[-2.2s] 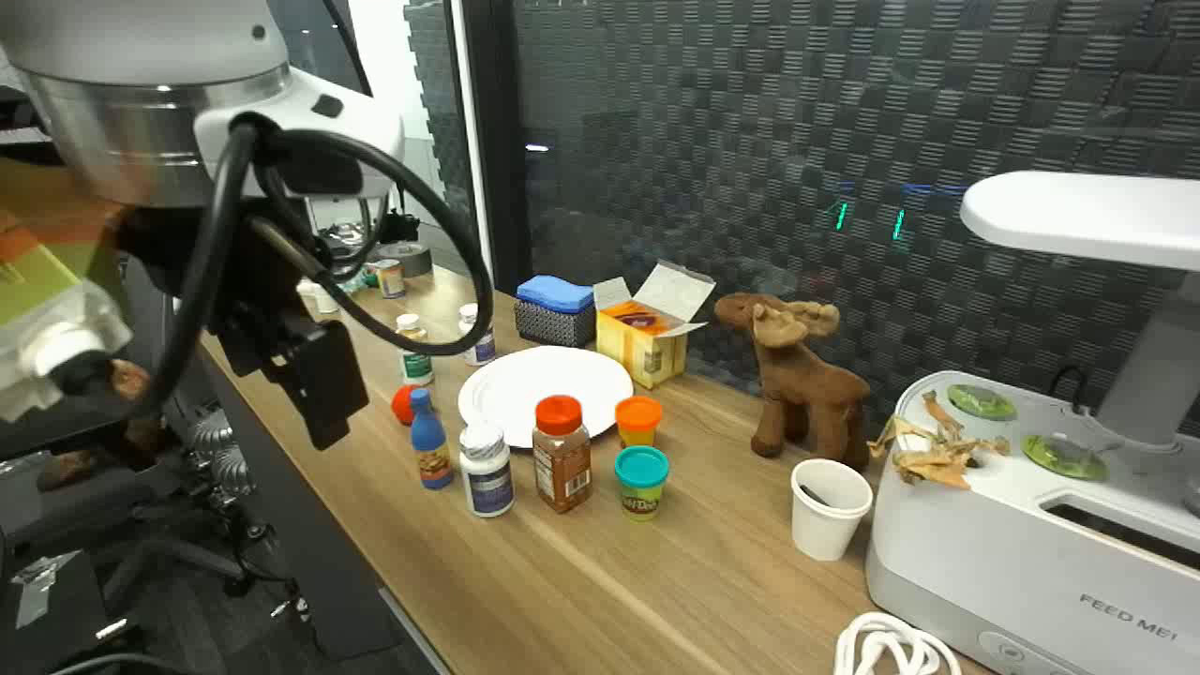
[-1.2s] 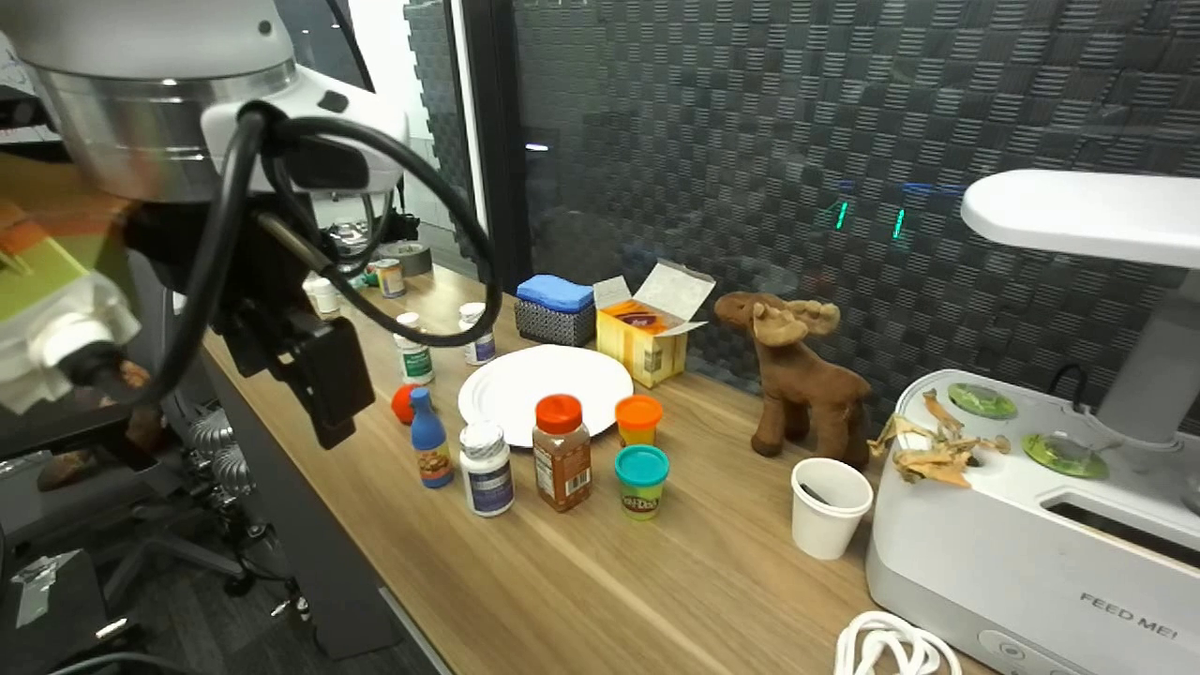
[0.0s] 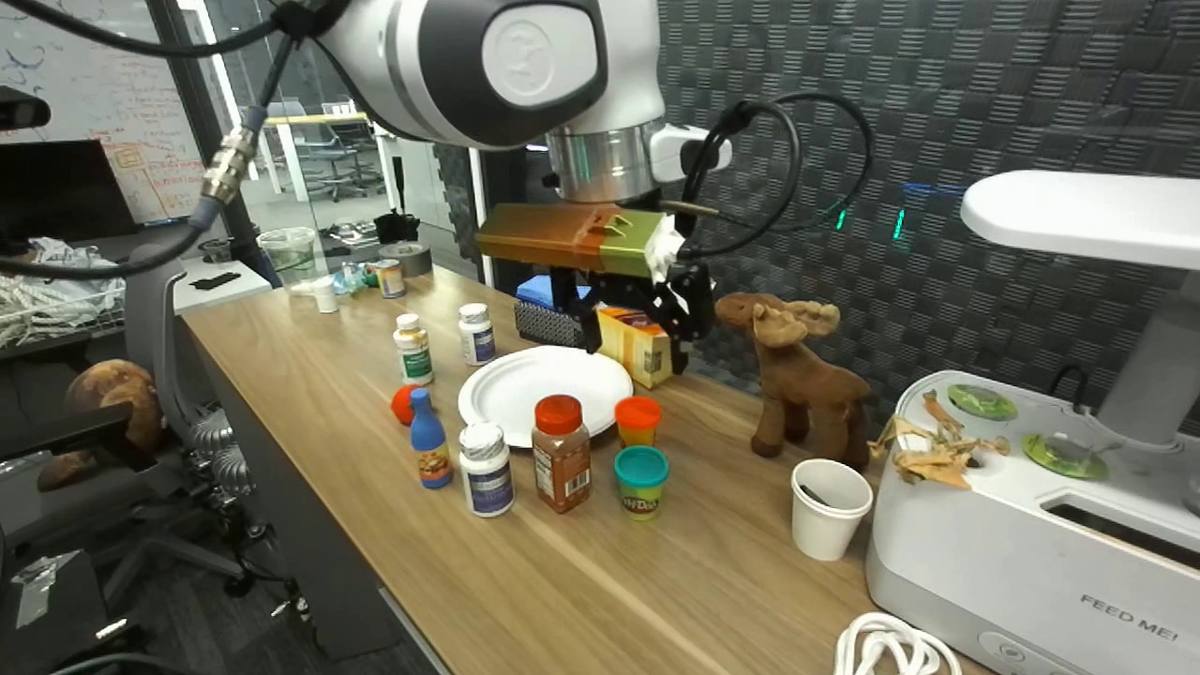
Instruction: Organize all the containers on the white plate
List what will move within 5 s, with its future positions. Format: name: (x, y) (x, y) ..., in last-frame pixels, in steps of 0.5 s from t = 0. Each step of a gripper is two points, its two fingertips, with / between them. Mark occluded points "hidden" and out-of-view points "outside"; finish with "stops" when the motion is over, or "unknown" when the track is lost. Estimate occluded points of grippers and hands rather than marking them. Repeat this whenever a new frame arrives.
yellow dough tub with orange lid: (639, 424) (639, 424) (639, 424) (639, 424) (645, 421) (667, 411) (612, 363) (580, 370) stops
gripper: (675, 369)/(595, 352) (709, 395)/(631, 376) (681, 406)/(608, 387) (682, 437)/(609, 418) (673, 442)/(621, 428) (694, 417)/(654, 416) (626, 363)/(591, 366) (599, 377)/(567, 376) (602, 371)/(570, 369) (601, 371)/(560, 366) (624, 342)/(562, 337)

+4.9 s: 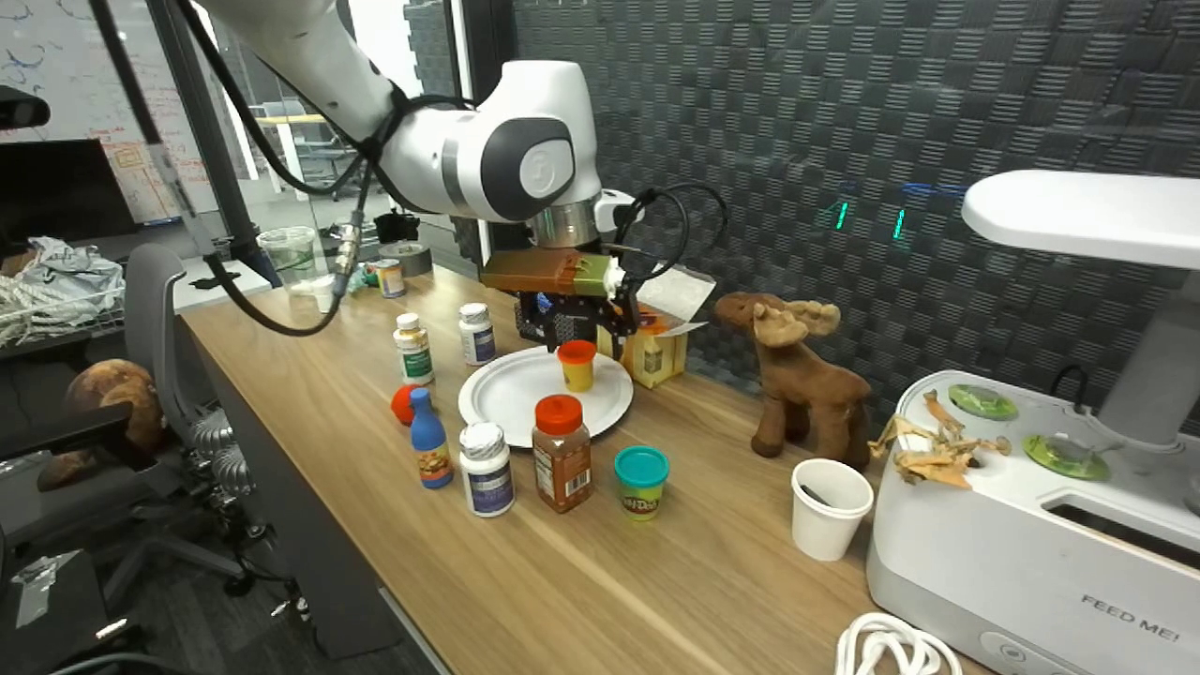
Play-Doh tub with teal lid: (641, 482) (641, 482) (641, 482) (641, 482) (641, 482) (641, 482) (641, 482) (641, 481) (640, 449) (614, 395) (582, 375)
gripper: (617, 357)/(556, 351) (662, 304)/(594, 300) (665, 374)/(596, 354) (649, 443)/(589, 408) (654, 461)/(598, 421) (658, 479)/(605, 436) (674, 482)/(620, 436) (668, 489)/(636, 457) (676, 465)/(646, 439) (641, 373)/(610, 362) (605, 373)/(575, 364)

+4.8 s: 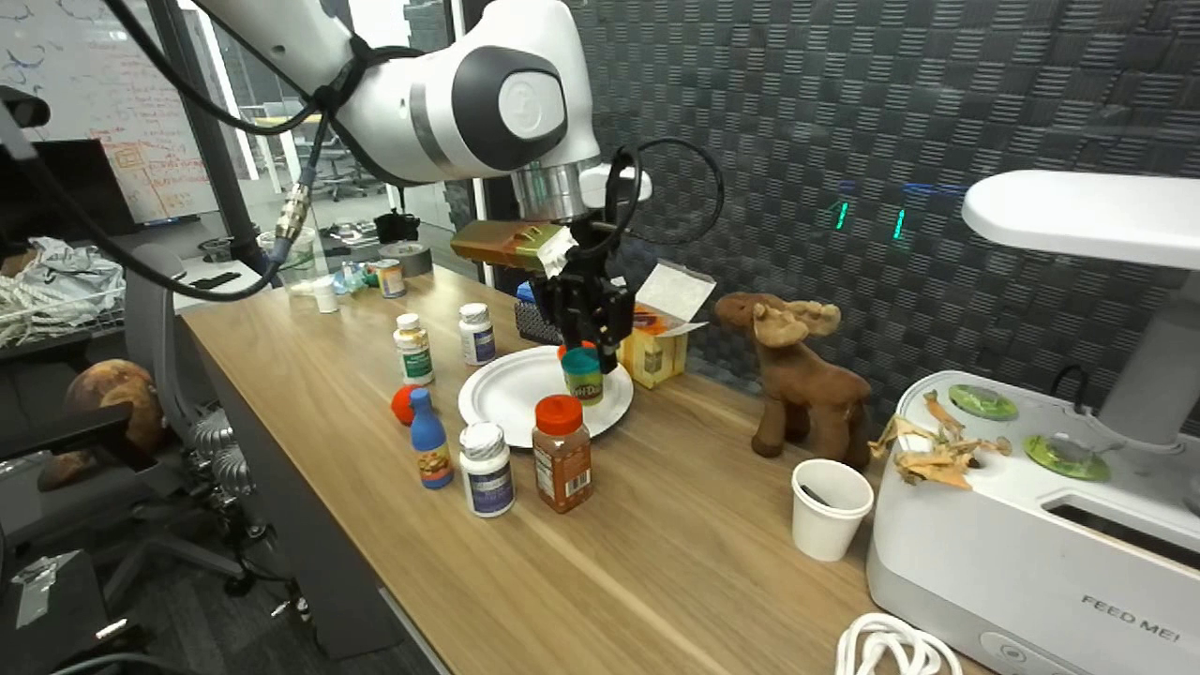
gripper: (609, 370)/(579, 361) (605, 366)/(572, 359) (594, 356)/(560, 351) (598, 365)/(563, 362) (605, 365)/(569, 363) (623, 362)/(561, 360) (629, 347)/(563, 346) (619, 316)/(553, 307) (562, 368)/(508, 343) (536, 424)/(495, 387) (558, 433)/(519, 390)

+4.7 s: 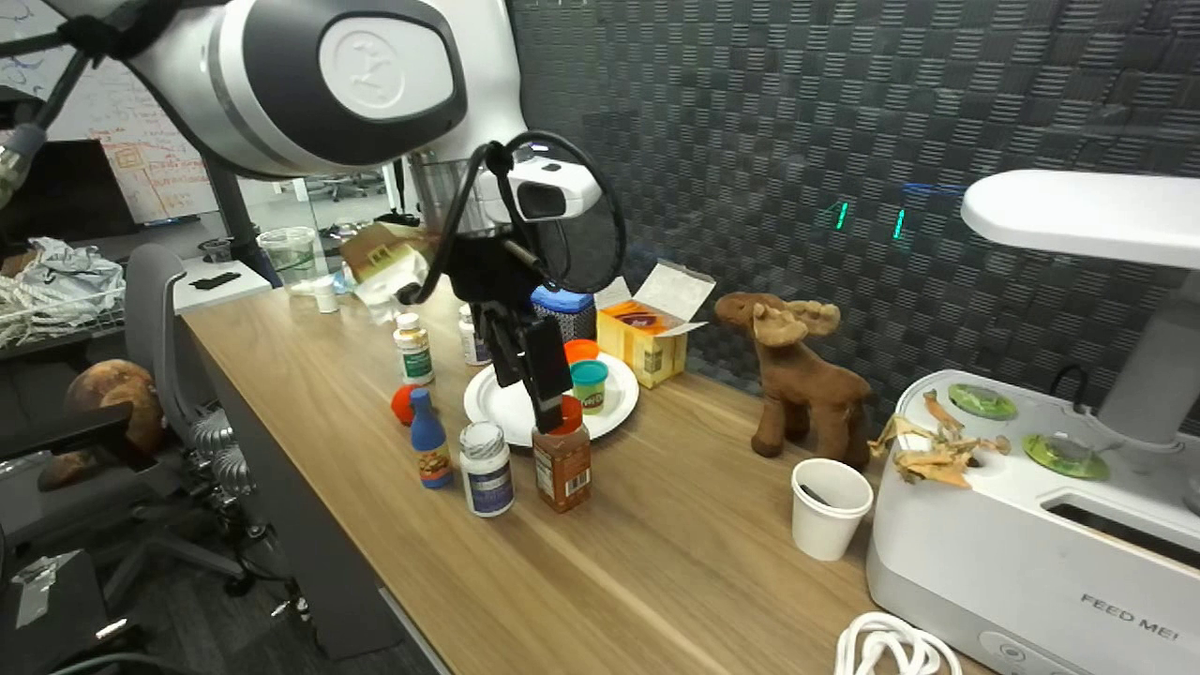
spice jar with red lid: (563, 454) (570, 456) (578, 456) (587, 456) (590, 461) (590, 461) (589, 461) (597, 419) (574, 313) (563, 350) (547, 377)
gripper: (550, 427)/(510, 387) (558, 445)/(526, 406) (553, 441)/(544, 429) (559, 438)/(546, 420) (569, 443)/(535, 401) (598, 436)/(559, 393) (597, 444)/(575, 418) (604, 404)/(581, 386) (581, 282)/(554, 278) (574, 330)/(545, 322) (560, 357)/(529, 346)

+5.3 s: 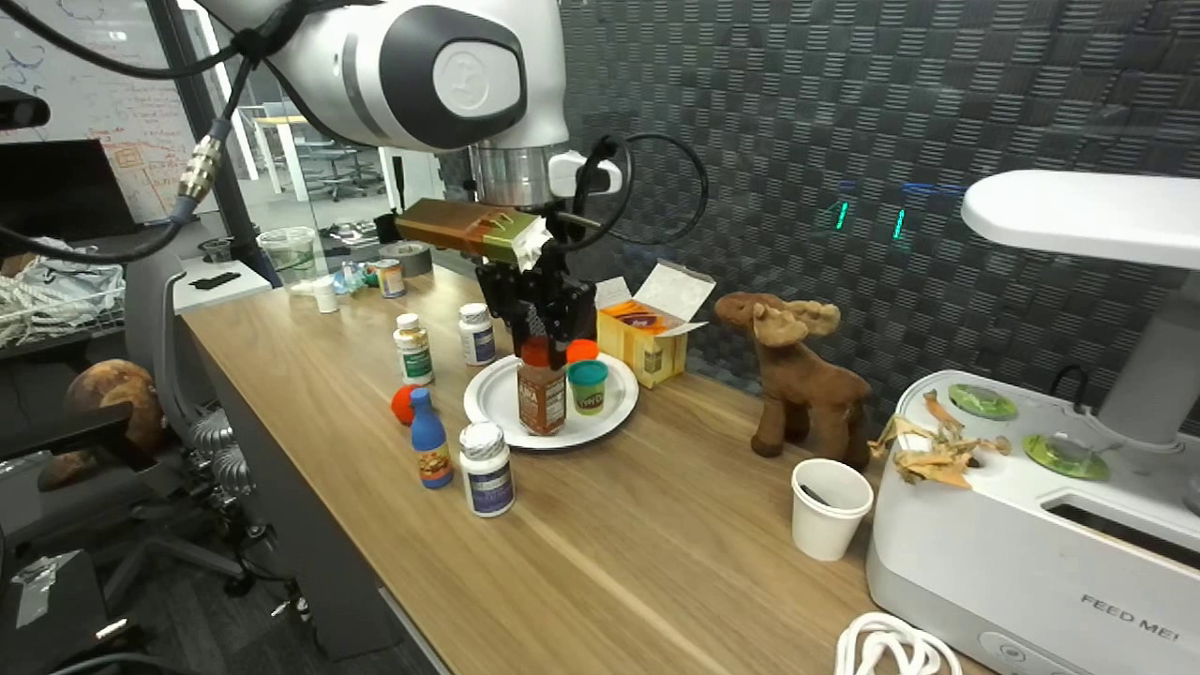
spice jar with red lid: (542, 386) (556, 389) (570, 392) stops
white pill bottle with purple label: (486, 469) (486, 469) (486, 469) (486, 469) (486, 469) (486, 469) (486, 469) (486, 469) (487, 469) (496, 470) (507, 442)
gripper: (558, 367)/(526, 356) (569, 368)/(536, 361) (588, 368)/(548, 363) (592, 344)/(525, 338) (576, 305)/(512, 296) (527, 386)/(473, 357) (500, 435)/(451, 398) (491, 456)/(445, 414) (478, 470)/(450, 439) (487, 466)/(468, 445) (504, 447)/(483, 428)

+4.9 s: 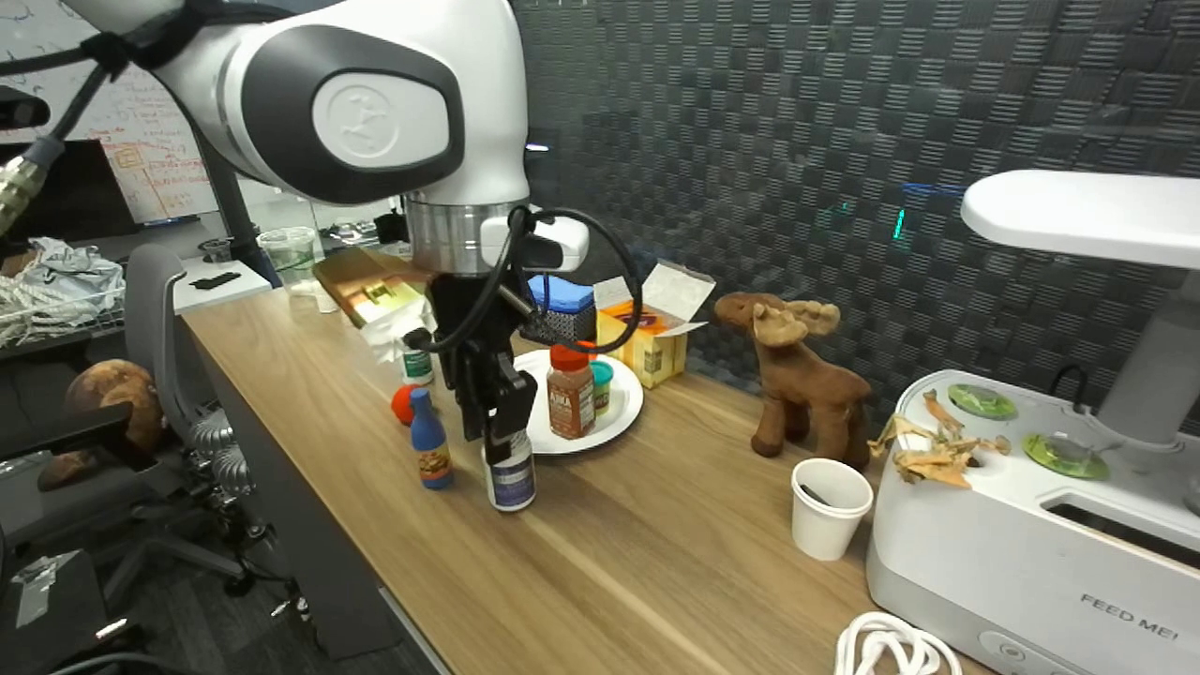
white pill bottle with purple label: (508, 465) (503, 377) (476, 326) (489, 361) (512, 357) (529, 355) (541, 357) stops
gripper: (497, 460)/(477, 440) (501, 368)/(476, 357) (471, 310)/(444, 306) (491, 353)/(463, 347) (518, 347)/(490, 341) (537, 348)/(509, 343) (555, 353)/(528, 348) (561, 349)/(533, 345) (568, 327)/(508, 319) (548, 294)/(489, 289) (516, 291)/(458, 286)

